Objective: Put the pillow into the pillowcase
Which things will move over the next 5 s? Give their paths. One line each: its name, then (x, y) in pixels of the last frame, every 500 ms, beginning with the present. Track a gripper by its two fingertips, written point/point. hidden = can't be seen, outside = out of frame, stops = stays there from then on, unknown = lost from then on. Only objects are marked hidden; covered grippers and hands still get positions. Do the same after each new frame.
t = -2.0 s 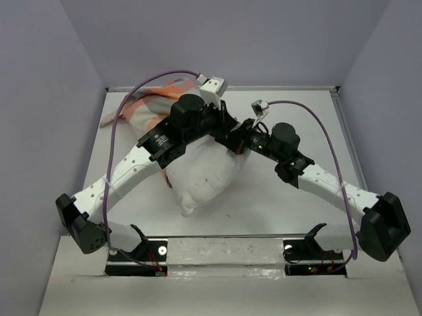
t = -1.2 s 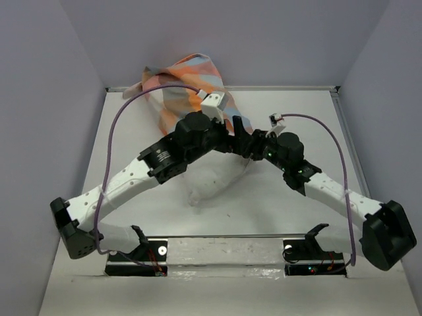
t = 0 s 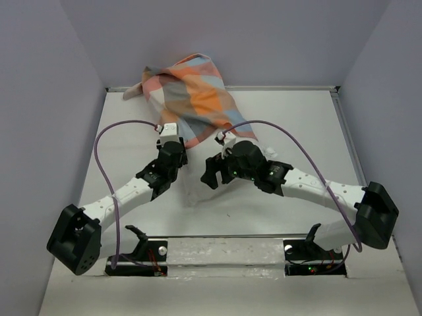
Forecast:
white pillow: (207, 138) (209, 136) (211, 133) (213, 131) (211, 128) (204, 127) (195, 132) (190, 139) (190, 143) (188, 145) (185, 146)
checkered pillowcase: (190, 100) (190, 100) (191, 100) (192, 101) (194, 95) (192, 97) (182, 110) (177, 112) (173, 111) (169, 112) (166, 113)
robot's left gripper: (173, 150)/(182, 149) (180, 148)/(180, 148) (177, 156)/(194, 156) (190, 147)/(190, 147) (216, 142)/(216, 142) (205, 158)/(205, 158) (183, 168)/(183, 168) (164, 157)/(164, 157) (167, 151)/(167, 151) (162, 147)/(162, 147) (164, 148)/(164, 148)
robot's right gripper: (200, 179)/(215, 168) (188, 183)/(206, 169) (210, 171)/(210, 171) (222, 169)/(222, 169) (217, 150)/(217, 150) (213, 143)/(213, 143) (200, 161)/(215, 156) (213, 155)/(229, 144) (210, 155)/(225, 142) (235, 136)/(244, 133) (231, 145)/(234, 144)

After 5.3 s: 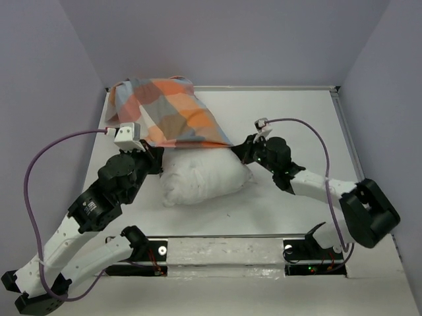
white pillow: (185, 146) (231, 130) (214, 101) (236, 128) (221, 151) (203, 128) (201, 127) (194, 149) (201, 123) (196, 118) (166, 139)
checkered pillowcase: (165, 115) (241, 155) (211, 115) (229, 112) (218, 148) (191, 140) (198, 137) (194, 152) (199, 129) (196, 123) (165, 141)
robot's left gripper: (162, 147)/(162, 147) (137, 95)/(137, 95) (137, 85)/(137, 85) (152, 54)/(152, 54) (140, 110)/(140, 110) (133, 73)/(133, 73) (95, 74)/(95, 74) (91, 74)/(91, 74) (116, 77)/(116, 77) (51, 15)/(51, 15) (76, 33)/(76, 33)
robot's right gripper: (233, 147)/(233, 147) (301, 69)/(301, 69) (283, 71)/(283, 71) (308, 66)/(308, 66) (294, 76)/(294, 76) (293, 67)/(293, 67) (304, 63)/(304, 63) (284, 70)/(284, 70) (296, 60)/(296, 60) (306, 16)/(306, 16) (225, 108)/(225, 108)

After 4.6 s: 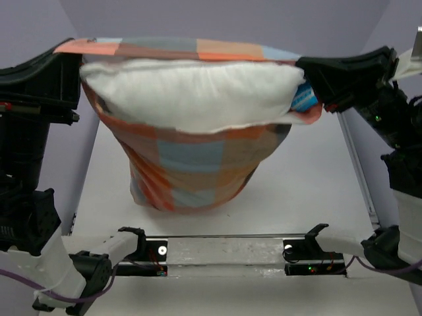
white pillow: (194, 118) (158, 145) (175, 138) (198, 135) (203, 146) (203, 146) (203, 146) (203, 146) (200, 144) (191, 135) (182, 146)
checkered pillowcase: (194, 124) (157, 146) (171, 138) (196, 135) (201, 146) (201, 146) (201, 146) (201, 146) (200, 144) (193, 136) (180, 147)
robot's left gripper: (74, 33)/(74, 33) (67, 23)/(67, 23) (214, 34)/(215, 34) (250, 78)/(272, 88) (251, 87)/(266, 95) (217, 162)/(236, 175) (234, 167)/(251, 179) (238, 169)/(239, 169) (244, 177)/(244, 177) (263, 177)/(263, 177) (264, 189)/(266, 191)
robot's right gripper: (303, 49)/(303, 49) (205, 130)/(205, 130) (210, 153)/(210, 153) (246, 182)/(256, 178) (266, 180)/(266, 180) (264, 169)/(264, 169) (257, 176)/(260, 176) (250, 183)/(261, 184) (238, 184)/(242, 185) (230, 154)/(230, 154) (235, 154)/(239, 154)

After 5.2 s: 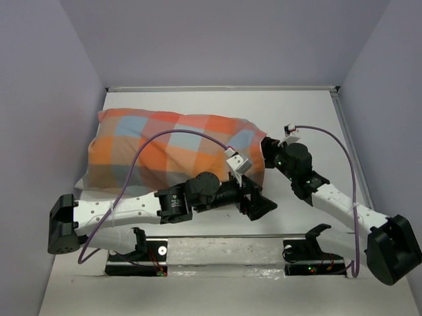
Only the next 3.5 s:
white pillow: (178, 150) (179, 155) (186, 156) (194, 158) (204, 160) (214, 161) (212, 158) (210, 154)
checkered pillowcase: (175, 151) (177, 157) (184, 157) (193, 158) (203, 161) (212, 163) (211, 159) (210, 155)
robot's left gripper: (263, 188)/(276, 204) (232, 151)/(253, 162) (212, 167)/(233, 173) (256, 163)/(275, 170) (208, 140)/(228, 143) (166, 172)/(184, 164) (154, 142)/(172, 133) (127, 131)/(148, 126)
robot's right gripper: (245, 150)/(260, 152) (286, 146)/(291, 147) (246, 154)/(261, 159) (265, 130)/(265, 130) (271, 117)/(286, 120) (252, 136)/(263, 138) (268, 145)/(279, 150) (292, 120)/(312, 122)

